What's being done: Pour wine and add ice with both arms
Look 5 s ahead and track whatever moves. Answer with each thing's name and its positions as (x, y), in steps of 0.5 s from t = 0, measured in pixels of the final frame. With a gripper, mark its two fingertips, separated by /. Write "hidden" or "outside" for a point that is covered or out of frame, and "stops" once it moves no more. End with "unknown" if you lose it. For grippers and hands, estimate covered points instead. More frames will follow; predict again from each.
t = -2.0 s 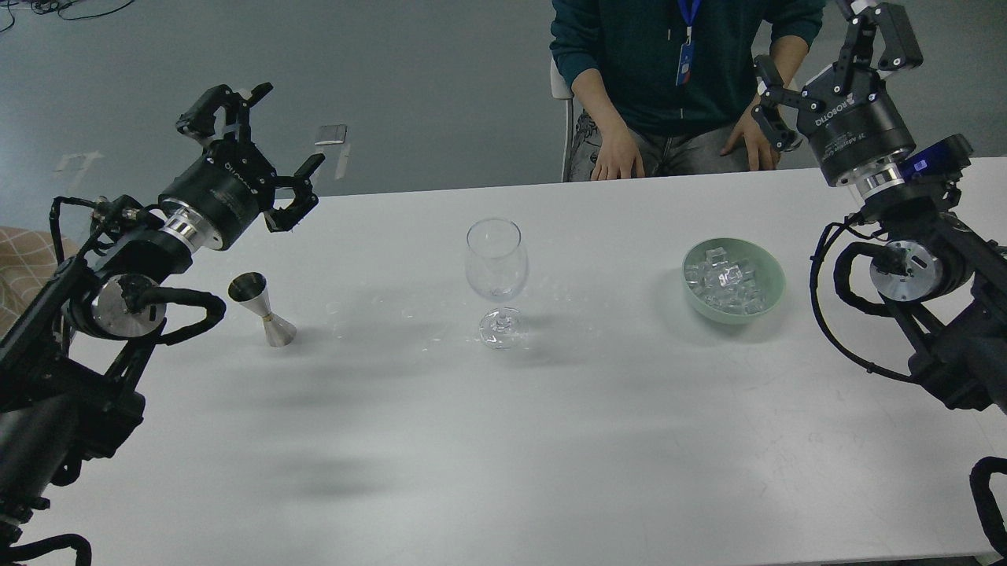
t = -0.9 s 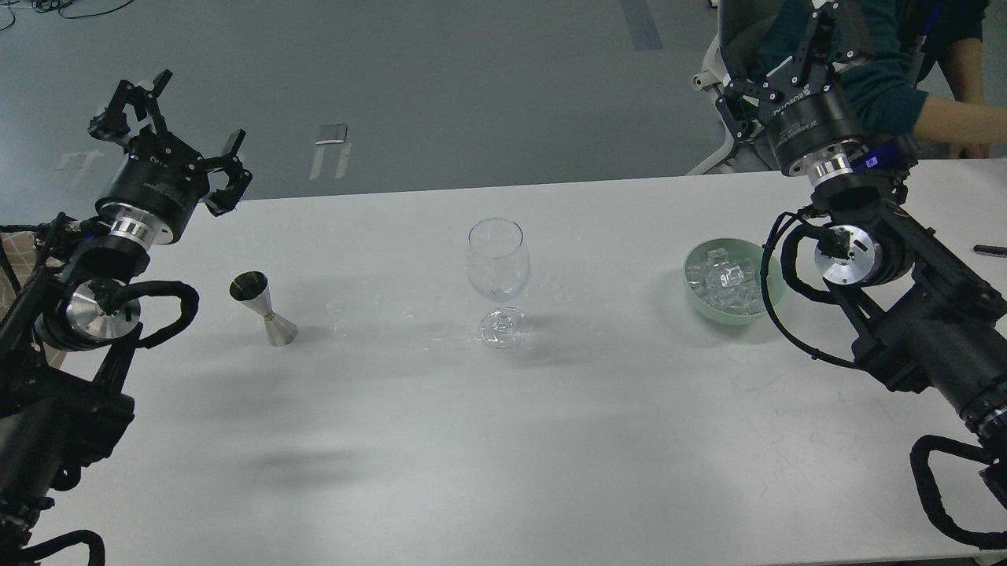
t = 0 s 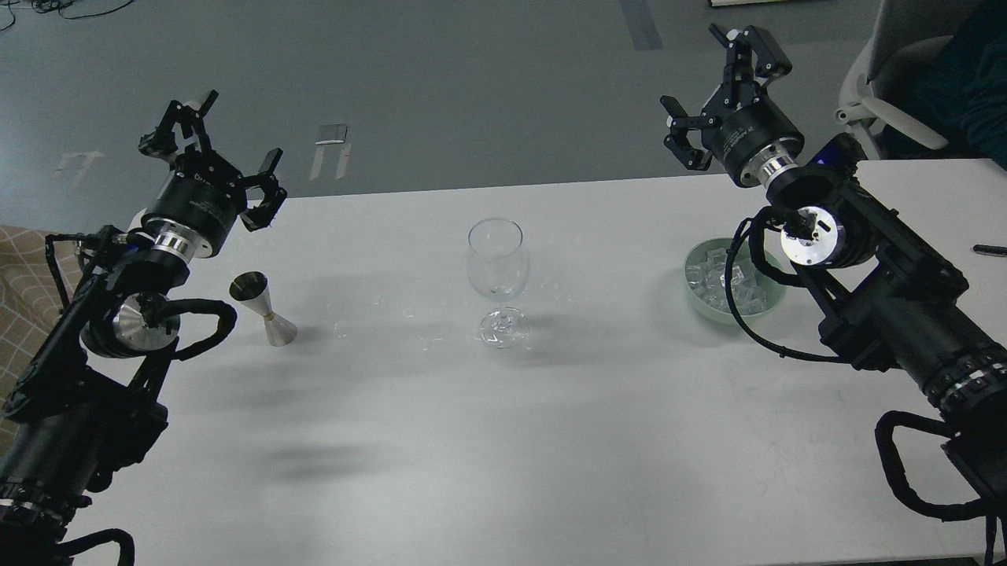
robot's left gripper: (212, 95)/(273, 147) (219, 87)/(277, 141) (231, 82)/(288, 137) (231, 87)/(287, 142) (220, 82)/(281, 136) (216, 85)/(280, 138) (139, 70)/(218, 127) (115, 206)/(195, 253) (155, 304)/(228, 334) (198, 323)/(264, 341) (216, 312)/(279, 327)
robot's right gripper: (711, 32)/(667, 97) (678, 55)/(650, 122) (678, 57)/(650, 124) (685, 65)/(656, 130) (687, 84)/(660, 147) (690, 81)/(661, 145) (692, 78)/(663, 142) (691, 82)/(663, 145) (689, 86)/(661, 149) (690, 93)/(663, 156) (687, 103)/(661, 165)

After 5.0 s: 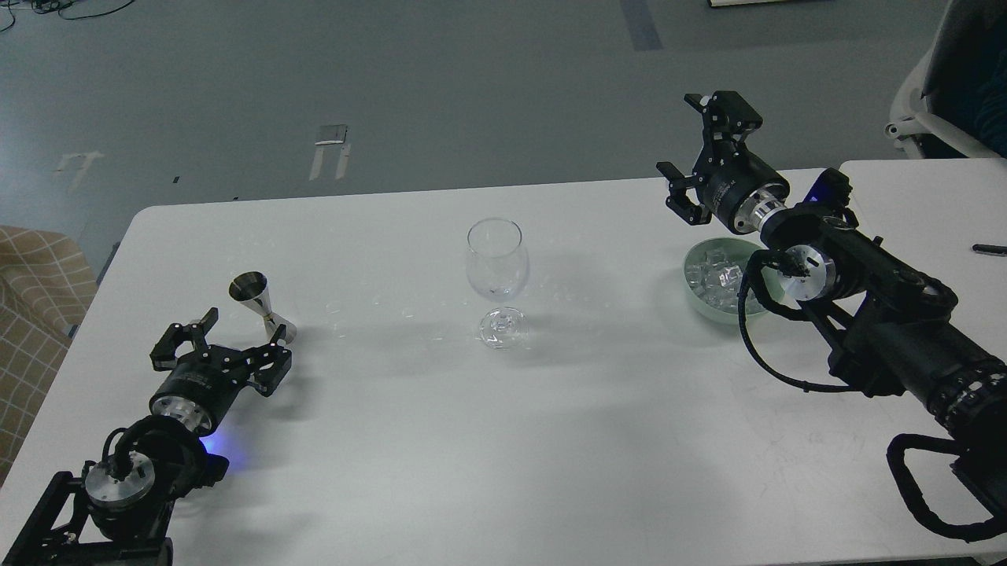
steel jigger: (264, 308) (264, 308) (265, 308) (269, 304) (277, 282) (288, 243) (331, 210) (402, 209) (426, 205) stops
robot's left gripper: (216, 312)/(279, 327) (231, 306)/(292, 322) (249, 284)/(289, 296) (272, 289)/(275, 290) (282, 277)/(282, 277) (300, 233)/(300, 233) (348, 200)/(348, 200) (415, 205)/(415, 205) (434, 191)/(434, 191) stops
robot's right gripper: (688, 102)/(662, 164) (686, 111)/(662, 172) (686, 111)/(661, 172) (686, 108)/(661, 170) (687, 110)/(662, 171) (687, 110)/(662, 171) (687, 112)/(662, 173) (683, 119)/(659, 179) (681, 126)/(658, 186) stops

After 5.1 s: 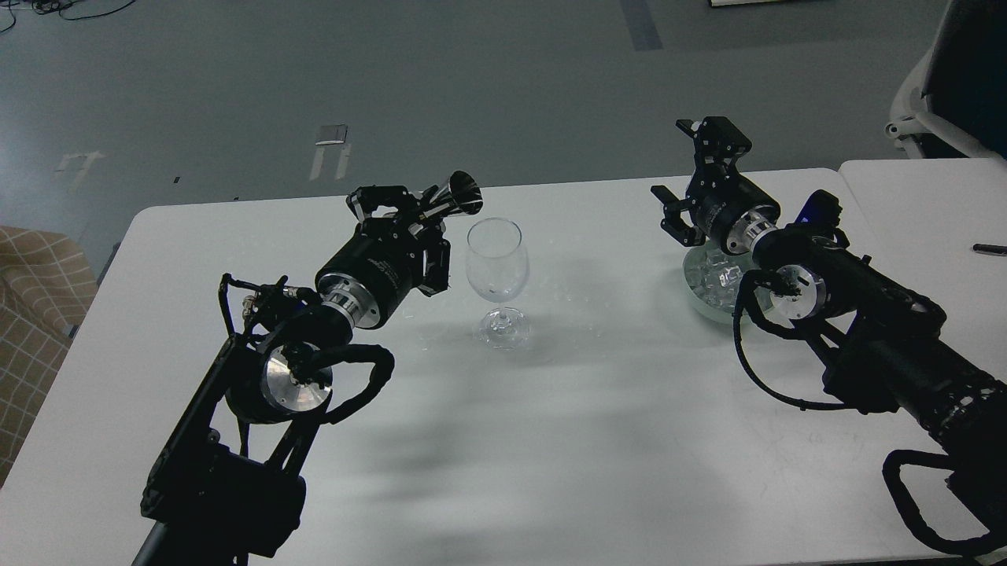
steel jigger: (426, 209) (426, 209) (427, 208) (426, 207) (427, 204) (418, 187) (368, 160) (319, 188) (307, 246) (307, 268) (306, 281)
robot's left gripper: (438, 195)/(438, 195) (438, 198)/(438, 198) (435, 197)/(435, 197) (432, 191)/(432, 191) (434, 186)/(434, 186) (440, 184)/(440, 184) (364, 133)/(364, 133) (320, 191)/(320, 191) (315, 251)/(317, 252) (306, 268)/(319, 272) (306, 271)/(320, 275)
robot's right gripper: (680, 128)/(656, 188) (676, 128)/(653, 188) (676, 129)/(652, 189) (676, 129)/(652, 189) (673, 130)/(650, 190) (672, 132)/(649, 192) (669, 137)/(646, 197) (670, 137)/(647, 196) (670, 139)/(646, 198) (668, 141)/(645, 200) (663, 146)/(641, 204)

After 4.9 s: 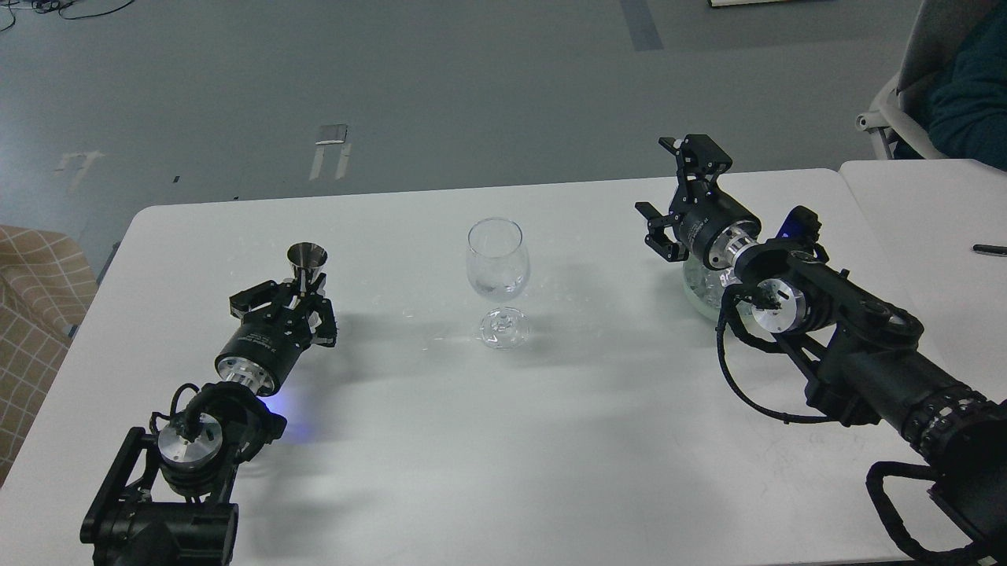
robot's left gripper: (306, 271)/(320, 276) (299, 269)/(321, 276) (296, 269)/(323, 277) (293, 268)/(328, 279) (277, 268)/(338, 288) (279, 281)/(339, 307) (245, 312)/(305, 341) (51, 203)/(130, 246) (70, 84)/(139, 145) (118, 87)/(183, 147) (139, 95)/(201, 153)
robot's right gripper: (663, 145)/(641, 204) (663, 148)/(641, 206) (664, 148)/(641, 206) (663, 148)/(641, 206) (664, 148)/(642, 207) (663, 148)/(641, 207) (664, 151)/(642, 210) (684, 129)/(660, 189) (745, 84)/(740, 147) (760, 186)/(810, 189) (723, 258)/(763, 248)

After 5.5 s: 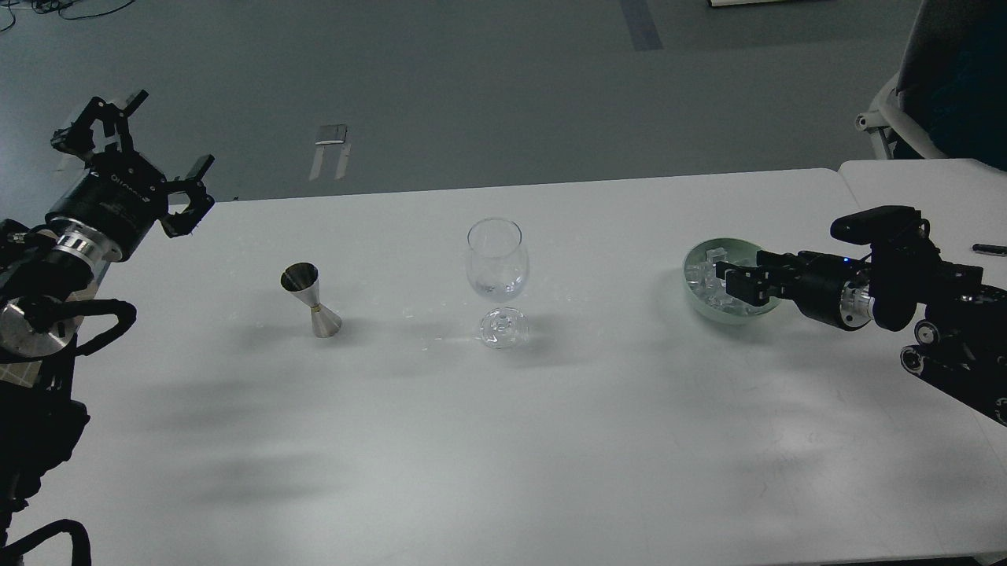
clear ice cube: (717, 275) (717, 275) (718, 275) (725, 266) (772, 196) (731, 103) (522, 129) (489, 222) (483, 243) (496, 278) (497, 281)
robot's right gripper: (719, 274)/(757, 264) (718, 280)/(750, 270) (714, 280)/(741, 272) (721, 278)/(732, 275) (754, 240)/(754, 240) (757, 48)/(757, 48) (527, 129)/(527, 129) (494, 220)/(494, 220) (480, 242)/(502, 217) (473, 212)/(507, 181) outside

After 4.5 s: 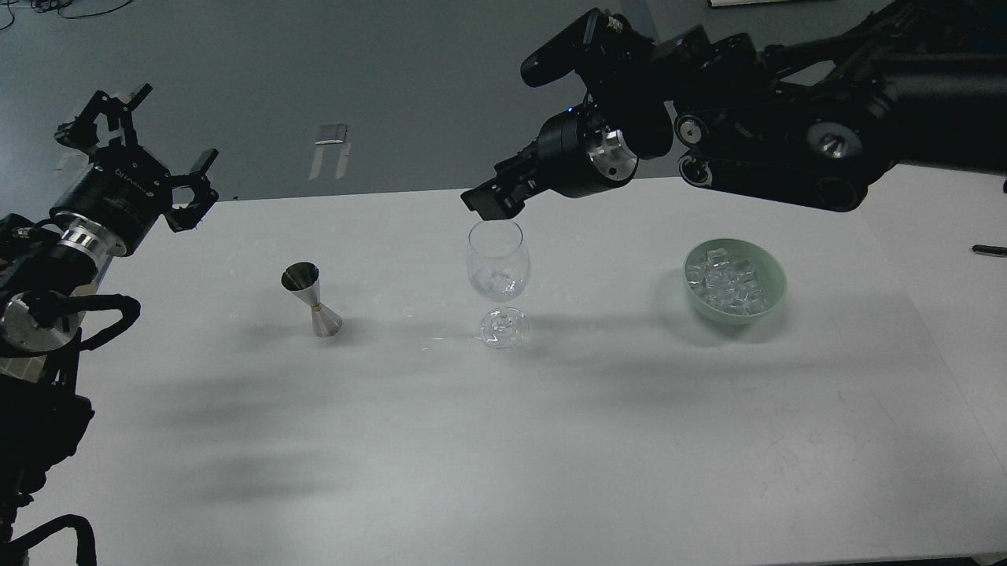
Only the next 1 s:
robot's left gripper: (145, 88)/(208, 147) (146, 81)/(209, 141) (200, 71)/(254, 132)
robot's right gripper: (468, 189)/(506, 159) outside outside/(625, 37)

